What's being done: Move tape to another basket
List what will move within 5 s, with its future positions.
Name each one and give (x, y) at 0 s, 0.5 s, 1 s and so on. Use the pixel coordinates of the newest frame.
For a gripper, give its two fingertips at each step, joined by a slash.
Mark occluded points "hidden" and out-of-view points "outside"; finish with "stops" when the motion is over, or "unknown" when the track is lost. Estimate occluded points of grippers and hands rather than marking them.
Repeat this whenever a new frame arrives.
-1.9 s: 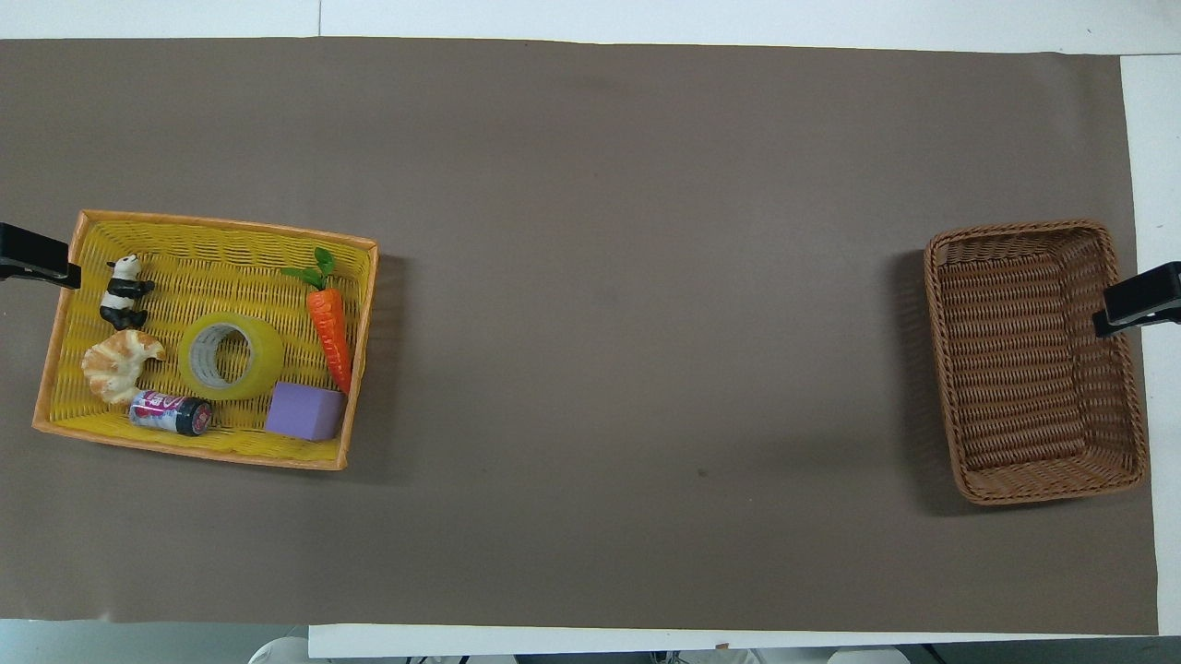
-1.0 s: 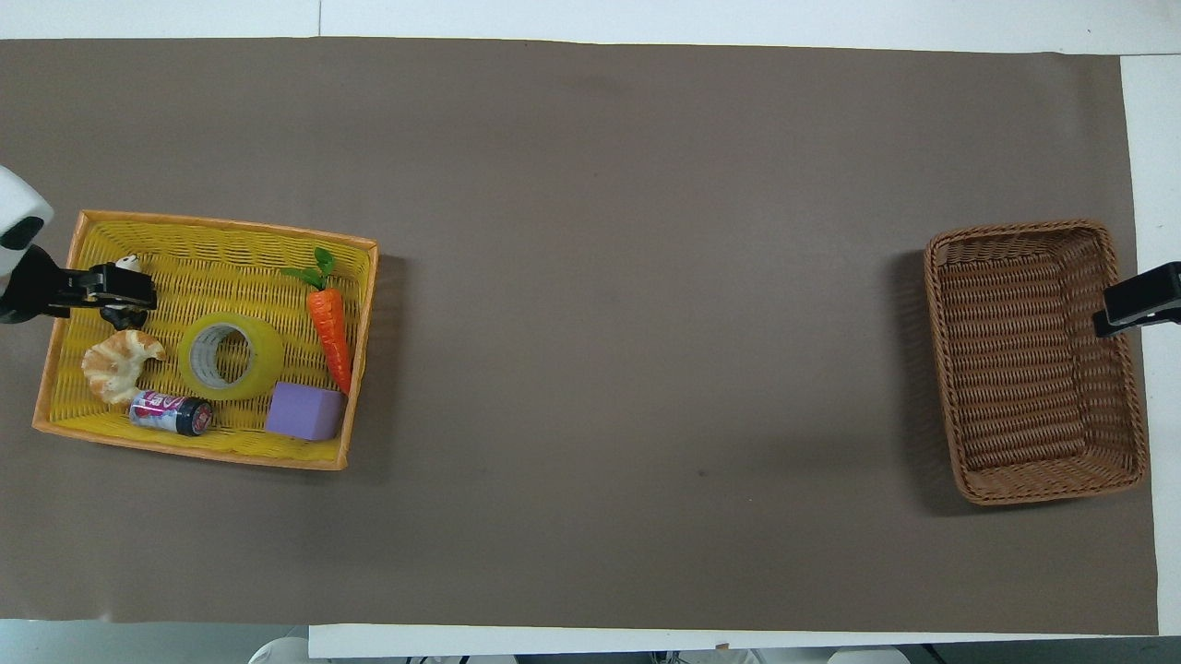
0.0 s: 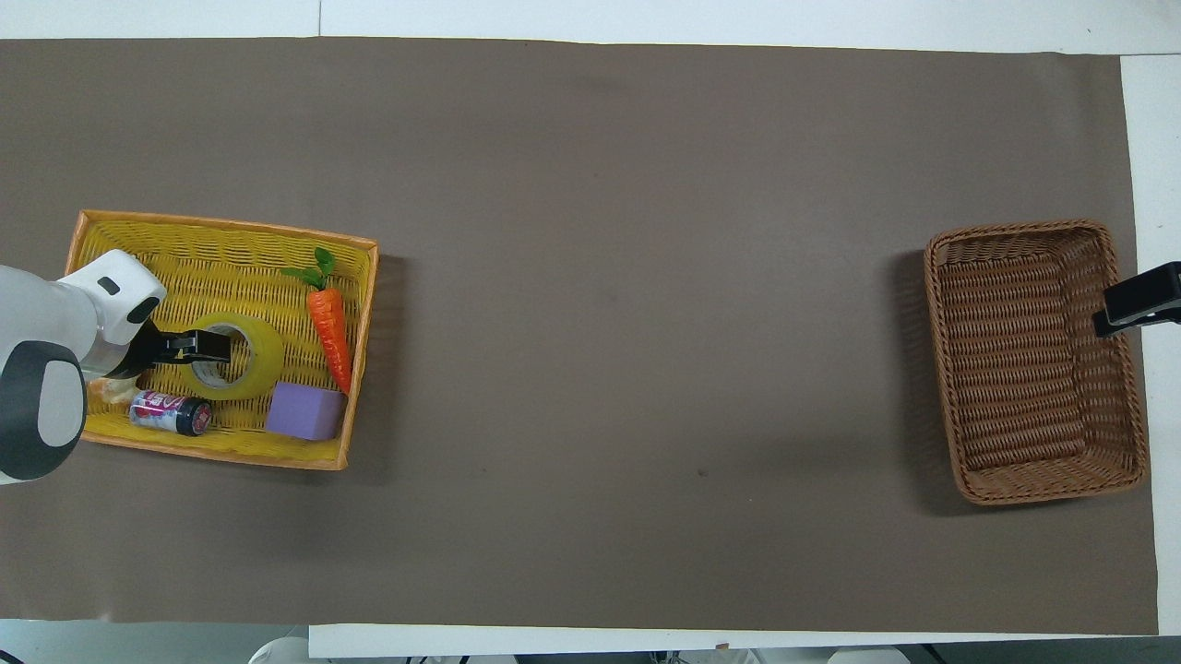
yellow tape roll: (231, 356) (231, 356) (235, 355) (221, 334) (230, 273) (346, 223) (453, 210) (472, 218) stops
robot's left gripper: (225, 348)/(157, 354) (232, 344)/(166, 350) (244, 354)/(189, 359) (216, 350)/(201, 351) (182, 270)/(166, 274) (326, 240)/(312, 246) (436, 227)/(422, 235) (455, 232)/(441, 240) stops
robot's right gripper: outside/(1102, 325) outside/(1102, 325) outside/(1102, 325) outside/(1102, 325) outside/(1102, 325) outside/(1102, 325) (1136, 303)/(1059, 311) (881, 234)/(847, 222) (667, 191)/(629, 168) (571, 215)/(524, 193) (542, 225)/(490, 207)

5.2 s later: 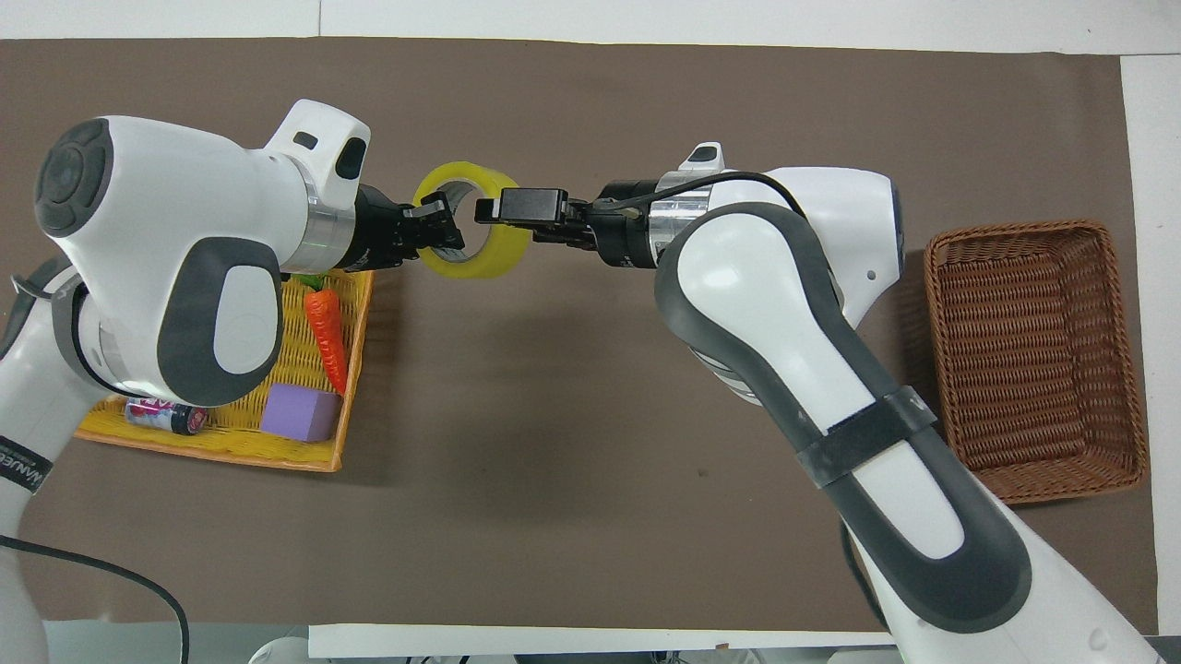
yellow tape roll: (471, 220) (469, 220) (469, 220) (468, 220) (468, 218) (488, 203) (574, 180) (781, 213) (1015, 308) (1054, 367) (1010, 371)
robot's left gripper: (453, 233)/(438, 241) (452, 233)/(438, 241) (452, 233)/(438, 241) (450, 233)/(436, 240) (451, 232)/(435, 241) (419, 185)/(354, 223) (166, 194)/(92, 227) (73, 222)/outside (40, 229)/outside (20, 232)/outside (23, 241)/outside
robot's right gripper: (535, 230)/(482, 213) (528, 231)/(481, 215) (518, 235)/(470, 221) (510, 234)/(477, 225) (510, 233)/(479, 225) (524, 222)/(494, 213) (587, 193)/(562, 181) (821, 216)/(810, 204) (1069, 324)/(1063, 320) (1083, 372)/(1076, 370) (1033, 372)/(1024, 373)

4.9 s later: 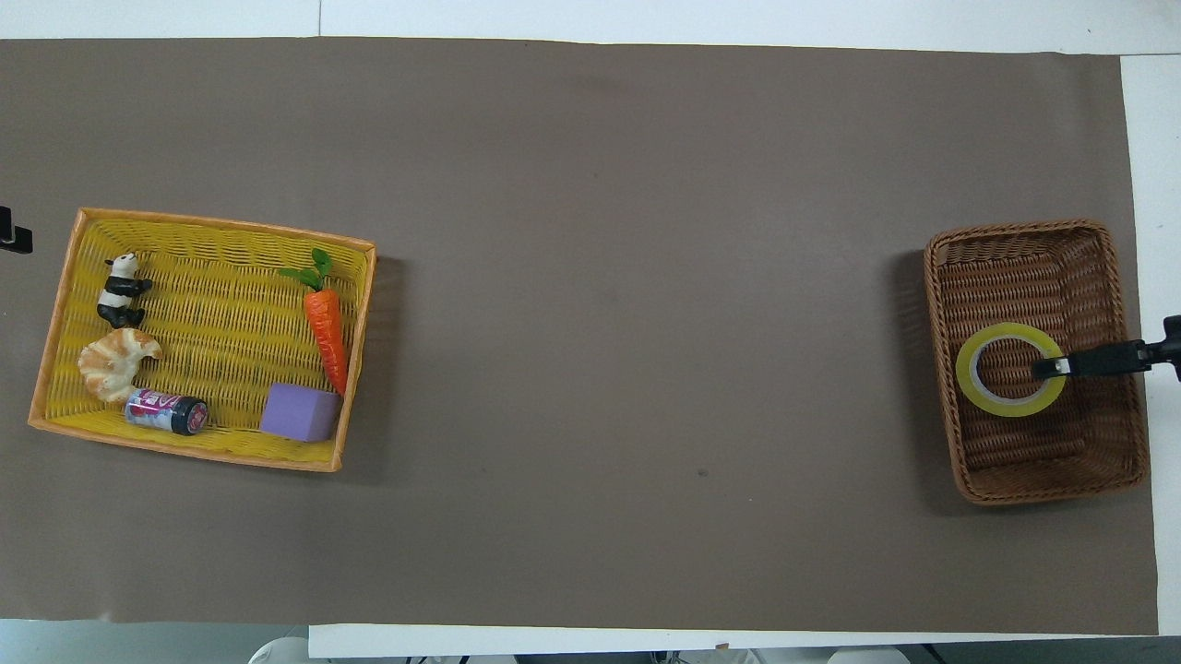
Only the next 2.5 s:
robot's left gripper: (22, 240)/outside (17, 228)/outside outside (35, 237)/outside (43, 246)/outside (43, 245)/outside
robot's right gripper: (1039, 368)/(1031, 369) (1032, 378)/(1022, 380) (1119, 323)/(1078, 341) (1151, 300)/(1067, 308) outside/(1100, 301) outside/(1085, 289)

